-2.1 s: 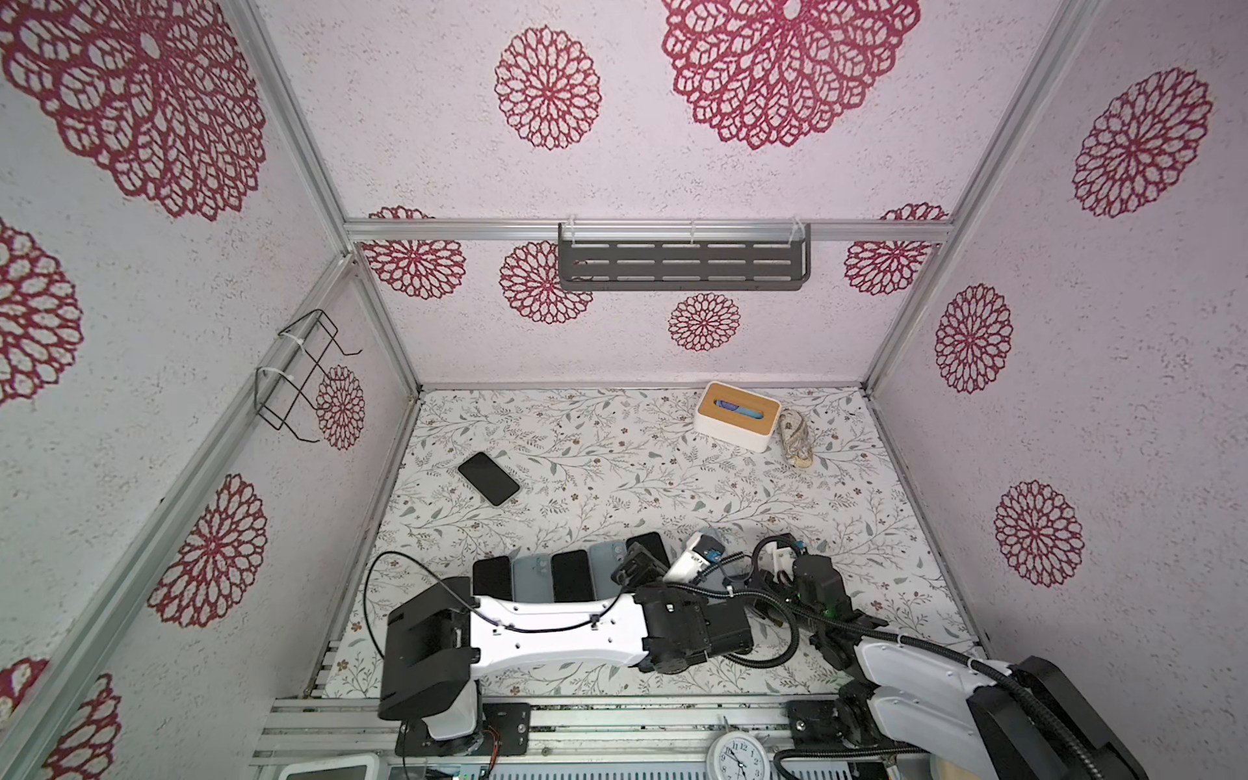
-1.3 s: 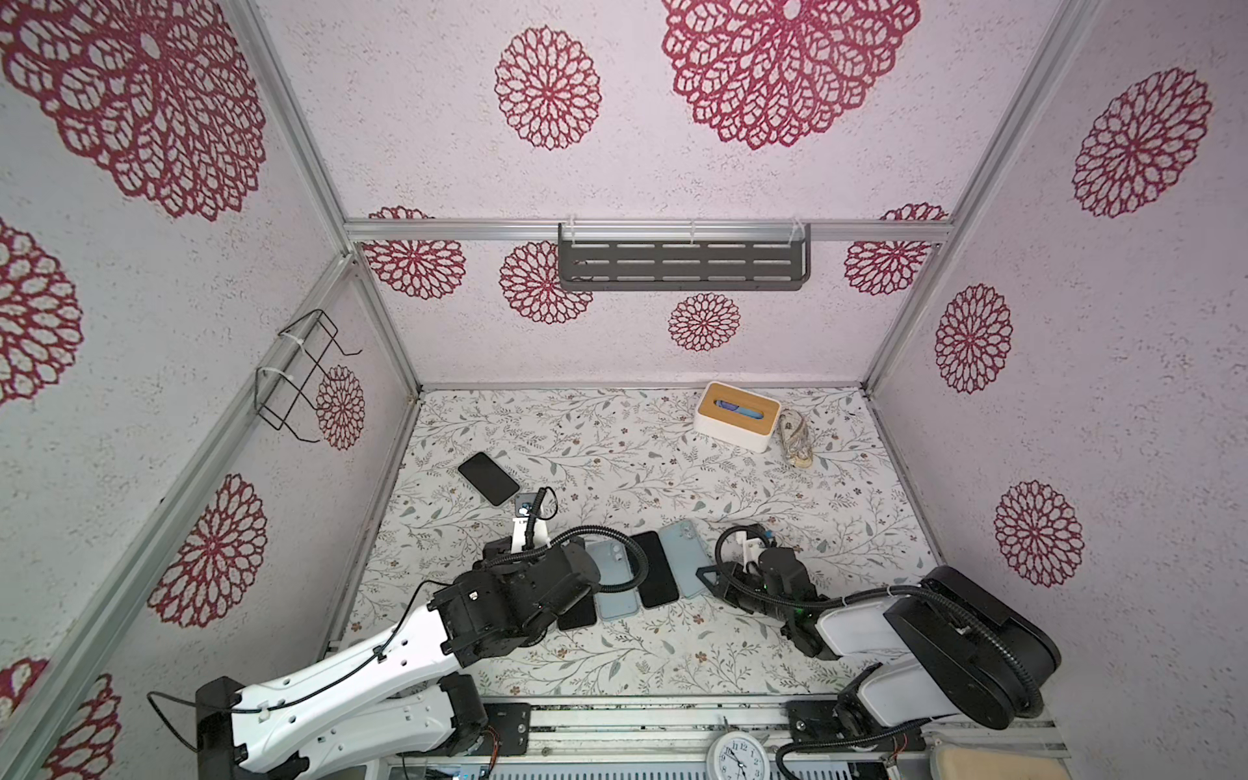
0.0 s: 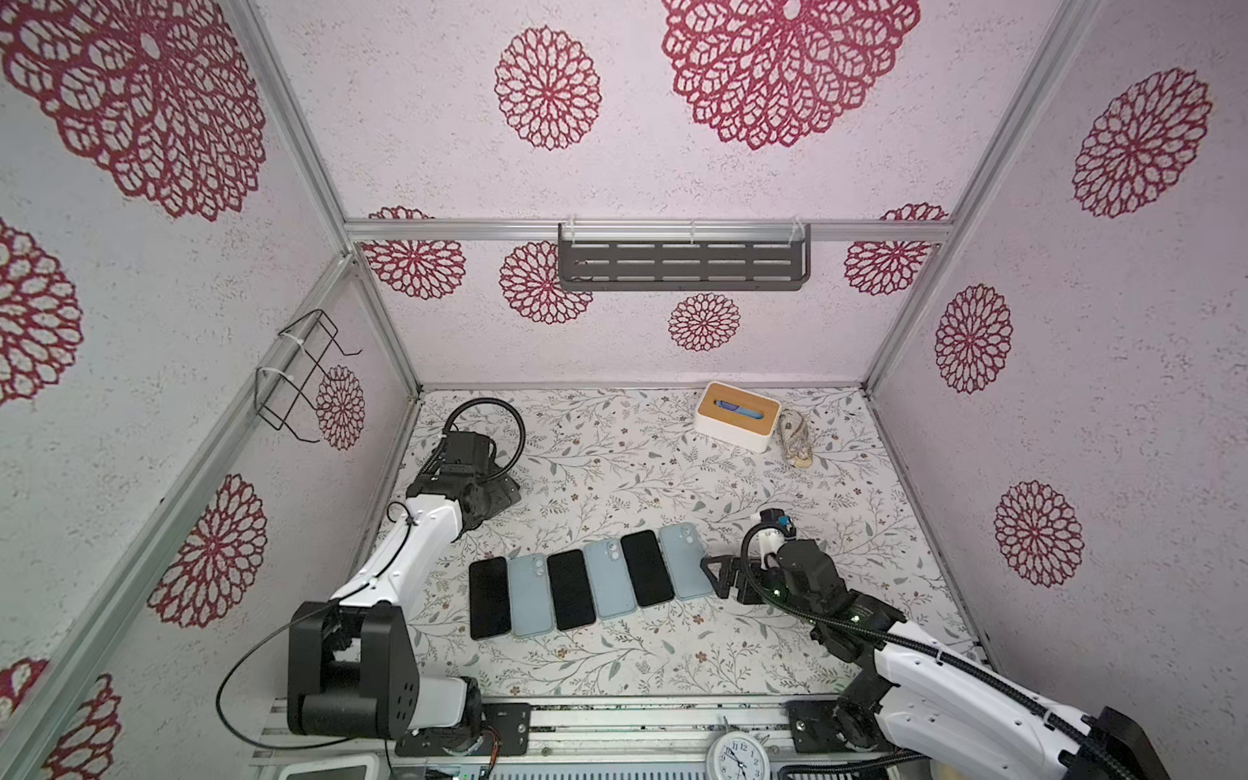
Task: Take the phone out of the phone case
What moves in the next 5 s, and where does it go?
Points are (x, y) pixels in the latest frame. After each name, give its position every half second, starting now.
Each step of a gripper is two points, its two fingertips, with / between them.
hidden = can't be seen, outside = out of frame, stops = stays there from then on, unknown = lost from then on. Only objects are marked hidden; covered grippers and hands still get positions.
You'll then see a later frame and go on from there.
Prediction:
robot's left gripper: (462, 522)/(506, 494) (464, 508)/(504, 481) (467, 498)/(505, 474) (465, 499)/(503, 476) (466, 492)/(504, 469) (471, 489)/(502, 470) (471, 493)/(503, 473) (470, 493)/(504, 472) (479, 493)/(505, 476) (487, 496)/(511, 480) (517, 500)/(539, 483)
robot's right gripper: (702, 564)/(739, 565) (680, 556)/(715, 550) (641, 531)/(674, 522) (613, 517)/(644, 508) (605, 516)/(635, 507) (594, 508)/(623, 500) (584, 499)/(610, 496) stops

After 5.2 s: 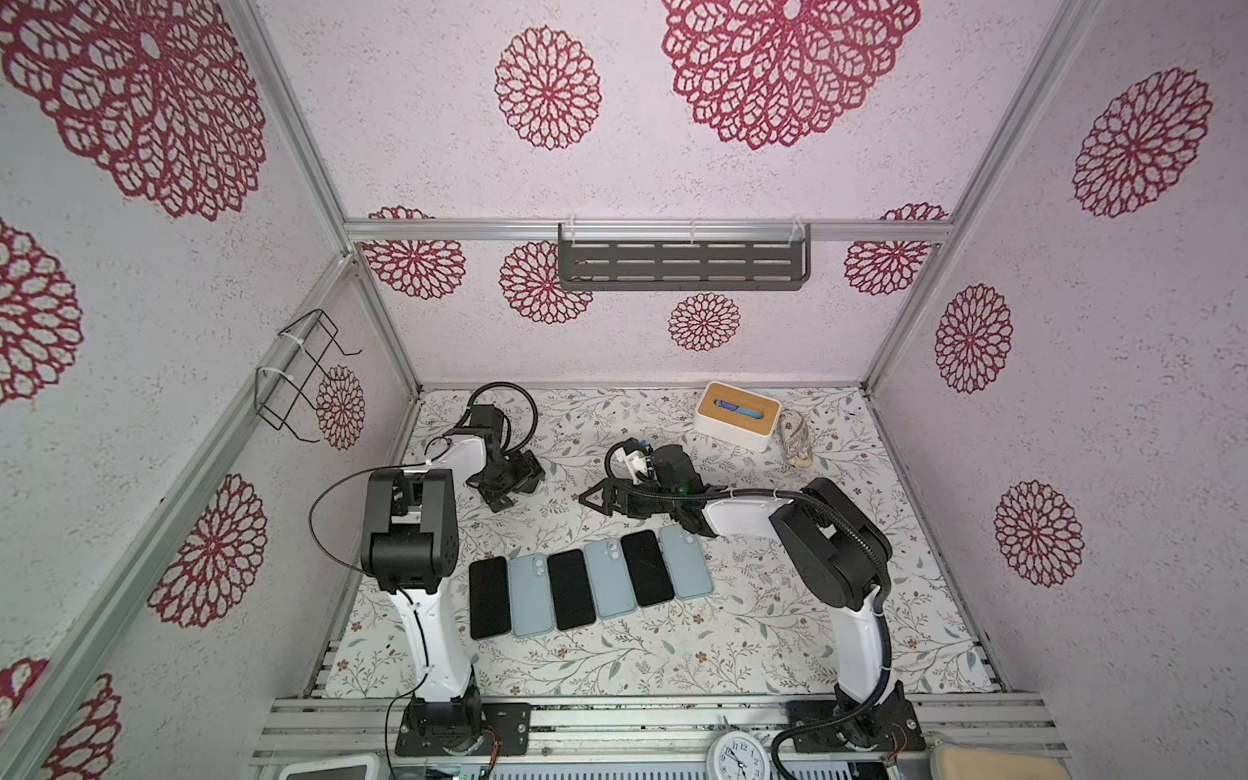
black phone in a pale case: (511, 472) (510, 474) (509, 474) (508, 475) (509, 480) (530, 481) (564, 480) (583, 482) (610, 471) (671, 423) (681, 426)
robot's left gripper: (511, 505)/(542, 480) (499, 494)/(527, 461) (492, 495)/(519, 463) (487, 497)/(512, 466) (492, 496)/(514, 471) (521, 495)/(543, 469) (557, 492)/(579, 465) (571, 492)/(594, 466) (578, 484)/(607, 454) (621, 434)/(652, 434) (645, 434)/(671, 442)
robot's right gripper: (581, 497)/(606, 501) (587, 505)/(611, 507) (587, 505)/(611, 503) (588, 509)/(610, 506) (589, 502)/(611, 501) (589, 500)/(613, 504) (589, 498)/(610, 505) (593, 488)/(601, 491) (618, 486)/(620, 487) (693, 449)/(695, 449) (697, 456)/(698, 456)

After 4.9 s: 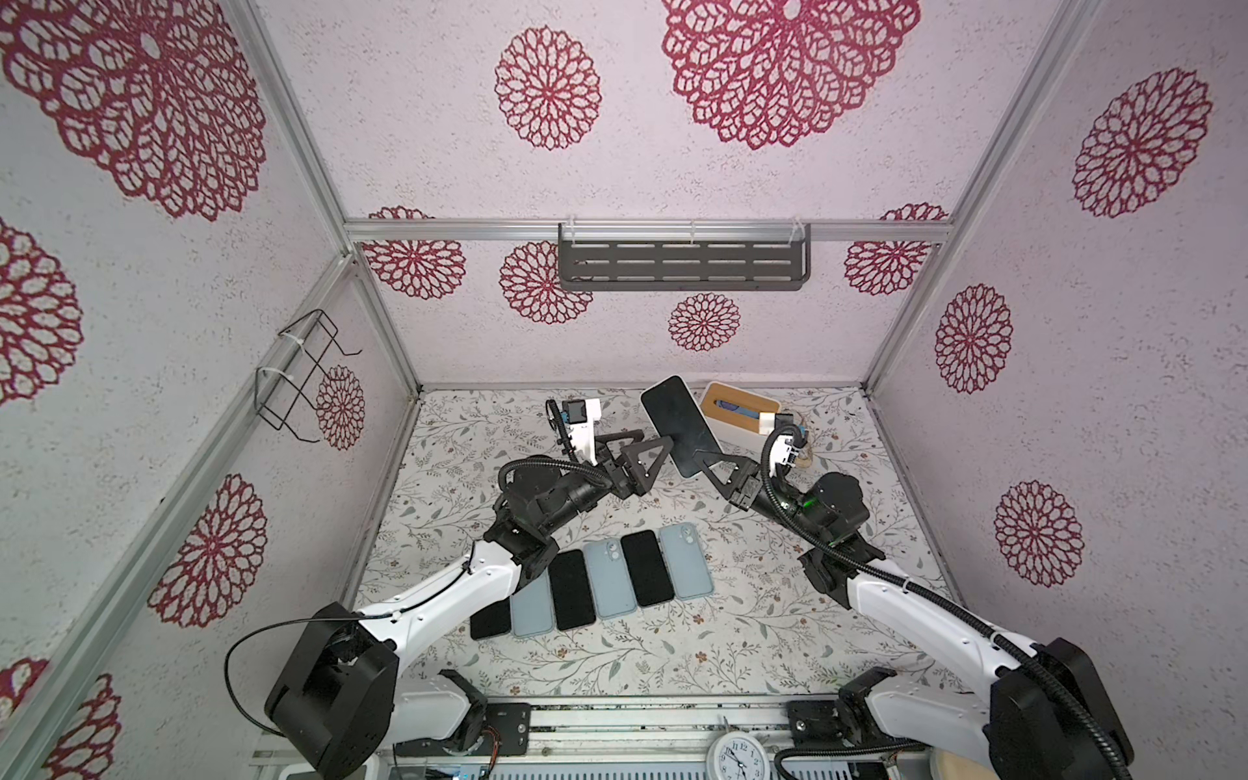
black phone in a pale case: (681, 425) (684, 431) (684, 435) (651, 416) (649, 421) stops
robot's left gripper: (642, 434)/(670, 442) (664, 429)/(671, 431) (674, 430)/(675, 431) (641, 416)/(644, 417) (641, 423)/(643, 423) (640, 424)/(642, 424) (641, 426)/(643, 425) (642, 427)/(643, 426) (638, 427)/(640, 426) (637, 424)/(639, 423) (643, 436)/(644, 435)
robot's right gripper: (696, 454)/(697, 454) (701, 463)/(700, 462) (700, 466)/(700, 466) (695, 500)/(691, 484) (690, 497)/(684, 478) (686, 483)/(683, 473) stops

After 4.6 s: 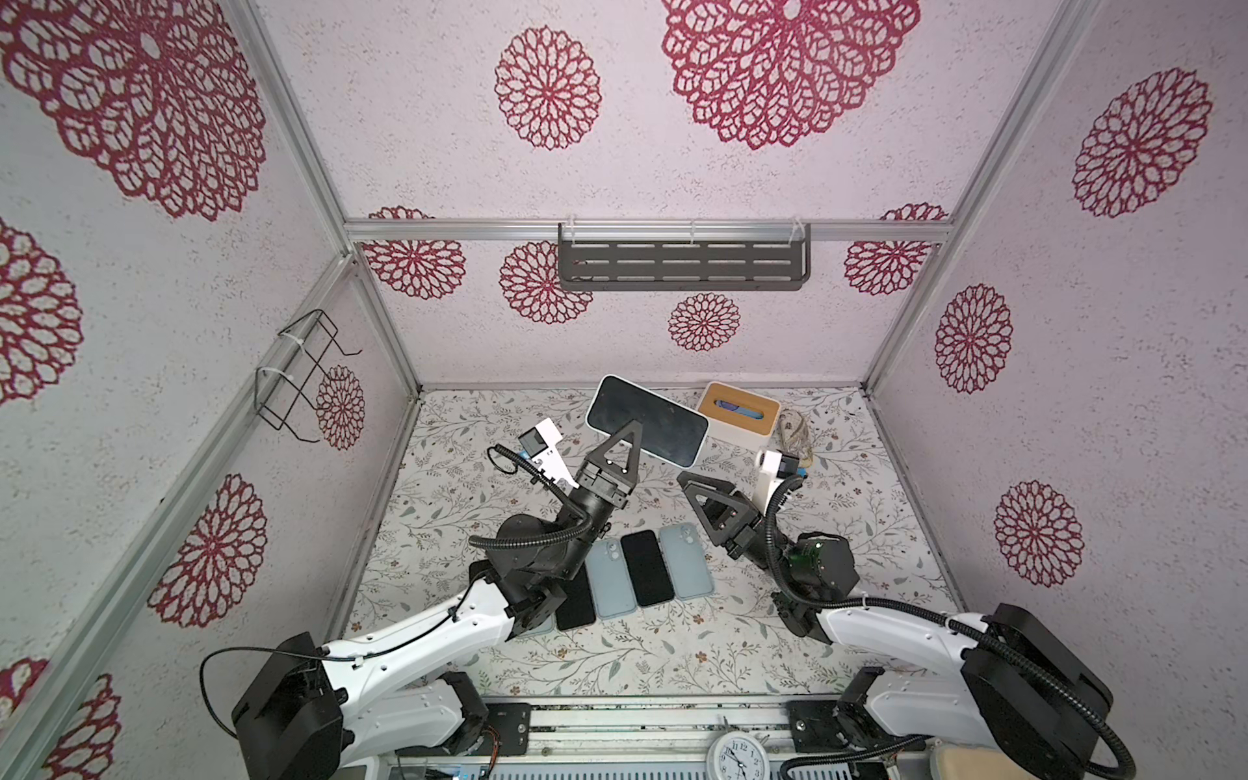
black phone in a pale case: (645, 421) (651, 431) (651, 432) (646, 436) (635, 433) (640, 433) (641, 433) (643, 430) (647, 422) (665, 427) (674, 449)
robot's left gripper: (638, 425)/(640, 425) (643, 436)/(644, 435) (643, 436)/(644, 435) (634, 433)/(636, 431) (622, 431)/(624, 428) (631, 433)/(632, 431) (632, 435)/(634, 433) (631, 433)/(633, 431) (640, 428)/(641, 425) (643, 413)/(644, 410) (659, 439)/(662, 435)
robot's right gripper: (688, 487)/(681, 475) (684, 481)/(680, 474) (682, 479)/(681, 477) (671, 501)/(671, 497) (680, 538)/(684, 505) (682, 510)/(680, 477) (675, 487)/(671, 470) (671, 482)/(669, 477) (675, 477)/(675, 471) (678, 464)/(681, 457) (694, 461)/(698, 457)

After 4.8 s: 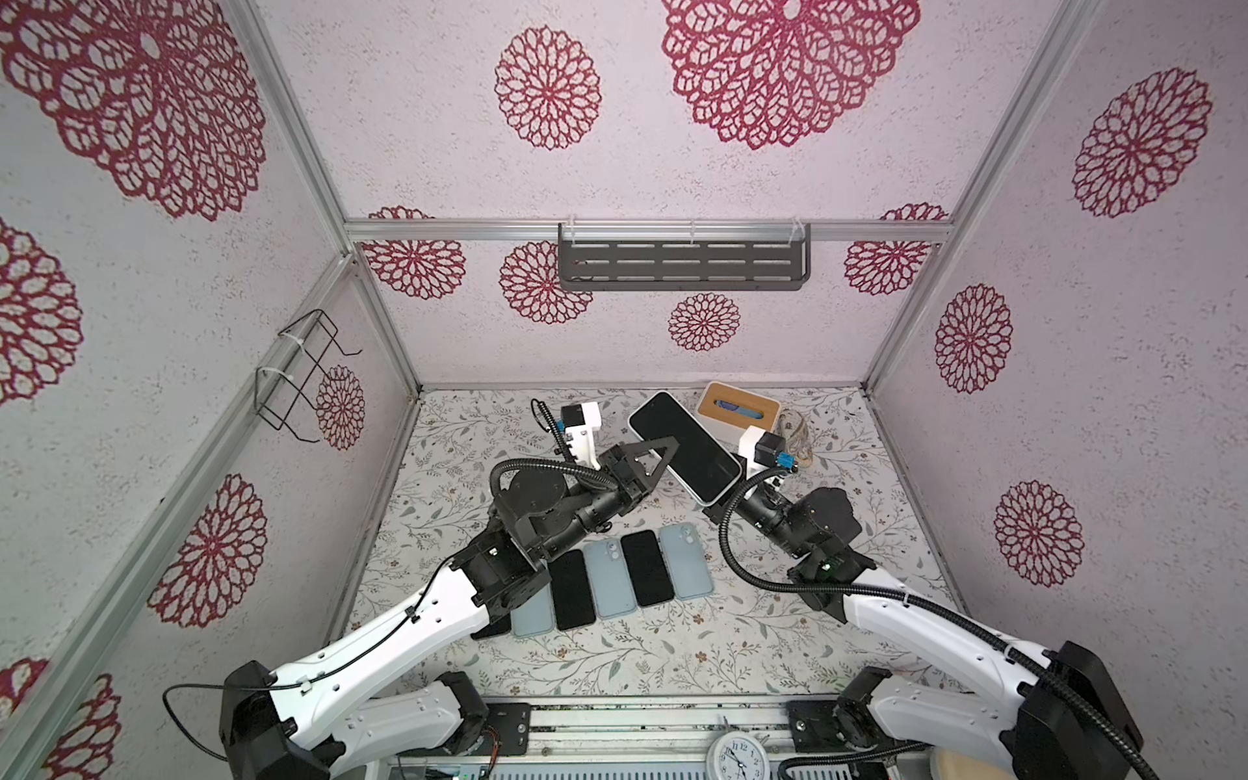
black phone in a pale case: (684, 448) (657, 450) (638, 467) (647, 497) (652, 503) (653, 503) (658, 505) (662, 507) (669, 506) (670, 484) (655, 447)
robot's left gripper: (671, 443)/(673, 440) (621, 408)/(624, 405) (630, 461)/(635, 464) (643, 492)/(647, 497) (648, 496)/(652, 501) (647, 496)/(651, 501) (653, 496)/(656, 501) (656, 498)/(659, 503) (668, 493)/(672, 497) (659, 468)/(662, 469) (647, 437)/(649, 434)
robot's right gripper: (684, 447)/(685, 446) (705, 495)/(721, 468) (680, 549)/(687, 514) (663, 557)/(666, 525) (660, 558)/(660, 542) (658, 558)/(658, 551) (656, 561)/(655, 551) (657, 563)/(657, 555) (659, 565)/(659, 556) (675, 558)/(678, 542) (688, 533)/(699, 509)

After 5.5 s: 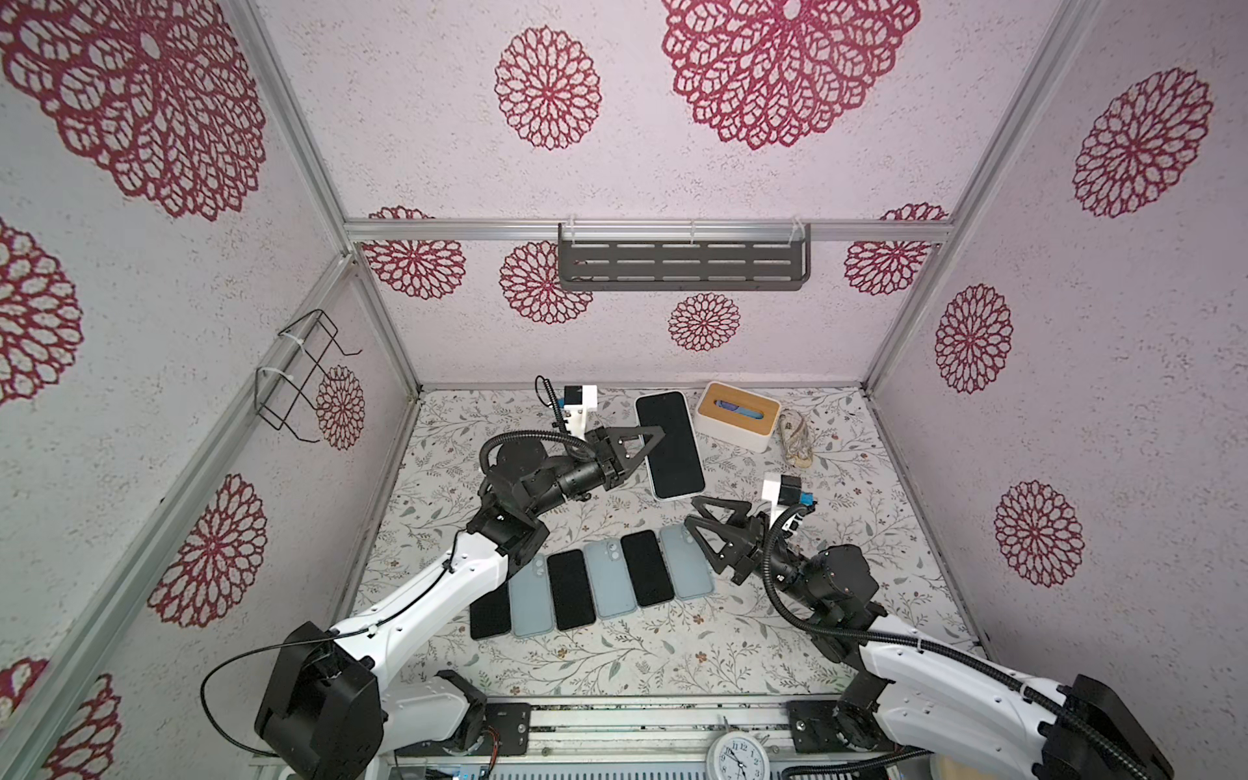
black phone in a pale case: (671, 445) (675, 447) (678, 444) (683, 442) (689, 441) (695, 447) (701, 459) (707, 474) (713, 490) (718, 520) hidden
robot's left gripper: (660, 434)/(661, 431) (665, 437)/(665, 434) (669, 436)/(670, 434) (673, 434)/(674, 432) (684, 432)/(685, 430) (687, 439)/(689, 437) (689, 448)/(690, 446) (688, 474)/(703, 463) (690, 482)/(724, 485) (709, 502)/(749, 525) (708, 503)/(733, 520)
robot's right gripper: (687, 520)/(693, 500) (692, 509)/(696, 492) (698, 501)/(700, 486) (702, 498)/(703, 484) (705, 493)/(706, 482) (708, 493)/(708, 485) (713, 496)/(713, 494) (724, 517)/(724, 517) (727, 523)/(728, 524) stops

